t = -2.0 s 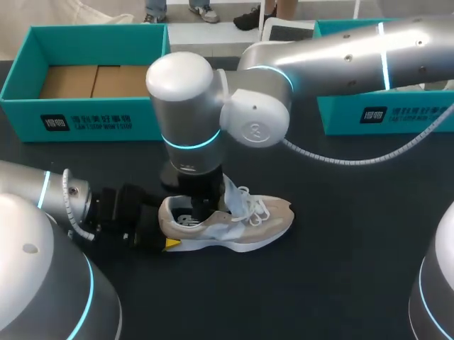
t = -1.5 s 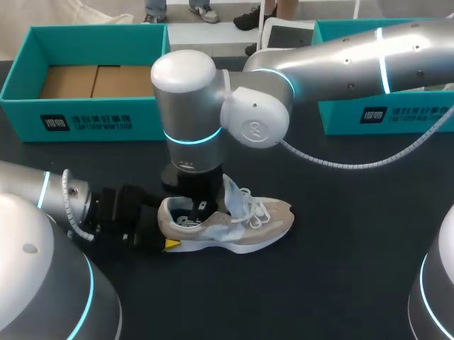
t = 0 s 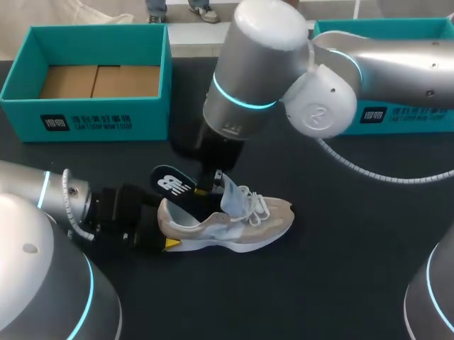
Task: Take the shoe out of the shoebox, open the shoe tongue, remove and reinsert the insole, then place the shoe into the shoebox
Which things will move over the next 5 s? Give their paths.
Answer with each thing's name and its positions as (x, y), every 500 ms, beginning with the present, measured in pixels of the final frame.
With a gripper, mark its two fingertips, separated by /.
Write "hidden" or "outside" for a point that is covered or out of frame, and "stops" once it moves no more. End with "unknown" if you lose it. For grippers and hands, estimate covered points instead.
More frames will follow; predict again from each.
black and blue insole: (209, 205) (204, 206) (199, 206) (194, 206) (187, 199) (181, 190) (181, 173) (183, 162) (194, 141) (206, 120) (218, 129)
robot's right gripper: (200, 196)/(200, 195) (186, 198)/(186, 197) (187, 204)/(186, 190) (178, 209)/(175, 198) (169, 211)/(168, 209) (151, 176)/(151, 175) (154, 159)/(154, 158) (153, 141)/(153, 141) (161, 94)/(162, 94) (189, 91)/(190, 91) (201, 104)/(201, 104)

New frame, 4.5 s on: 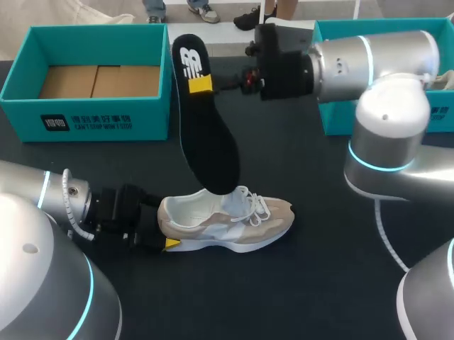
black and blue insole: (206, 120) (218, 129) (229, 138) (241, 147) (246, 150) (252, 154) (255, 157) stops
robot's left gripper: (180, 215)/(179, 244) (180, 215)/(179, 244) (180, 215)/(179, 244) (180, 215)/(179, 244) (180, 215)/(179, 244) (178, 215)/(177, 248) (171, 210)/(169, 243) (168, 201)/(166, 235) (164, 195)/(166, 228) (166, 195)/(168, 229) (162, 194)/(166, 227)
robot's right gripper: (189, 91)/(190, 91) (201, 104)/(201, 104) (207, 106)/(207, 106) (224, 108)/(224, 108) (239, 116)/(239, 117) stops

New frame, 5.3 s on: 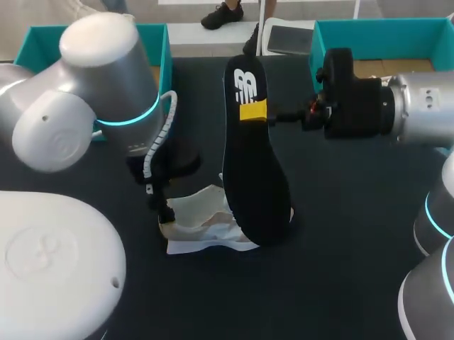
beige and white sneaker: (226, 221) (226, 221) (226, 221) (226, 221) (224, 219) (217, 210) (211, 201) (216, 193) (226, 191) (233, 199) (234, 205)
robot's left gripper: (166, 191)/(170, 224) (183, 181)/(190, 213) (201, 186)/(209, 215) (215, 196)/(219, 211) (218, 205)/(219, 206) (216, 191)/(215, 192) (210, 190)/(209, 191) (222, 188)/(220, 187) (236, 189)/(235, 189) (241, 194)/(239, 194) (256, 197)/(241, 195)

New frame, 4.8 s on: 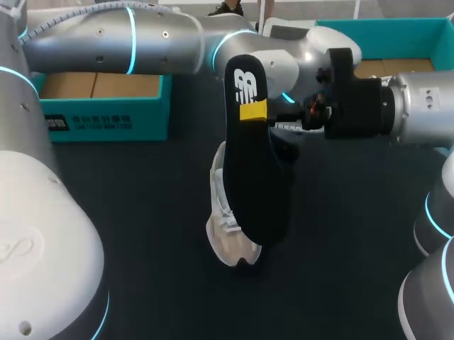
black and blue insole: (255, 157) (255, 157) (258, 144) (270, 132) (281, 121) (283, 116) (275, 118) (256, 125) (233, 132) (218, 131) (209, 127)
robot's left gripper: (247, 203)/(242, 202) (271, 165)/(238, 165) (263, 120)/(222, 126) (229, 101)/(190, 114) (203, 94)/(169, 116) (184, 97)/(160, 122) (178, 97)/(164, 127) (184, 111)/(180, 141) (205, 118)/(203, 140) (220, 124)/(219, 133) (218, 127)/(218, 130)
robot's right gripper: (239, 118)/(239, 118) (239, 118)/(239, 118) (250, 102)/(250, 103) (300, 80)/(300, 81) (298, 78)/(298, 79) (288, 76)/(288, 78) (286, 78)/(286, 79) (260, 87)/(260, 88) (235, 98)/(235, 99) (219, 95)/(218, 96) (217, 88)/(217, 97)

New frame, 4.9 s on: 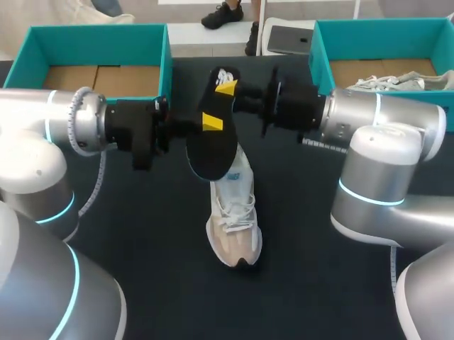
black and blue insole: (214, 127) (189, 123) (184, 125) (176, 127) (168, 127) (173, 115) (178, 124) (184, 134) (191, 149) (195, 151) (199, 153)
robot's left gripper: (222, 129)/(221, 131) (197, 122)/(198, 124) (189, 125)/(189, 127) (188, 121)/(188, 124) (179, 127)/(178, 131) (181, 120)/(181, 123) (181, 116)/(180, 118) (186, 120)/(185, 120) (198, 138)/(198, 137) (200, 141)/(200, 139) (205, 139)/(205, 137)
robot's right gripper: (216, 92)/(216, 96) (233, 92)/(232, 121) (265, 87)/(265, 122) (267, 86)/(266, 122) (267, 86)/(266, 122) (267, 86)/(266, 122) (267, 86)/(266, 122) (267, 86)/(266, 122) (262, 94)/(266, 126) (239, 100)/(255, 133) (228, 100)/(252, 133)

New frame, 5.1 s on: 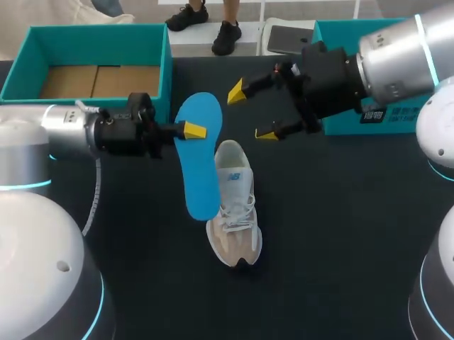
robot's right gripper: (228, 104)/(253, 135) (208, 112)/(244, 133) (194, 117)/(239, 129) (177, 123)/(227, 125) (173, 127)/(223, 125) (175, 127)/(225, 125) (175, 126)/(225, 131) (202, 118)/(248, 128) (216, 120)/(255, 134) (219, 115)/(248, 133) (229, 120)/(248, 140)

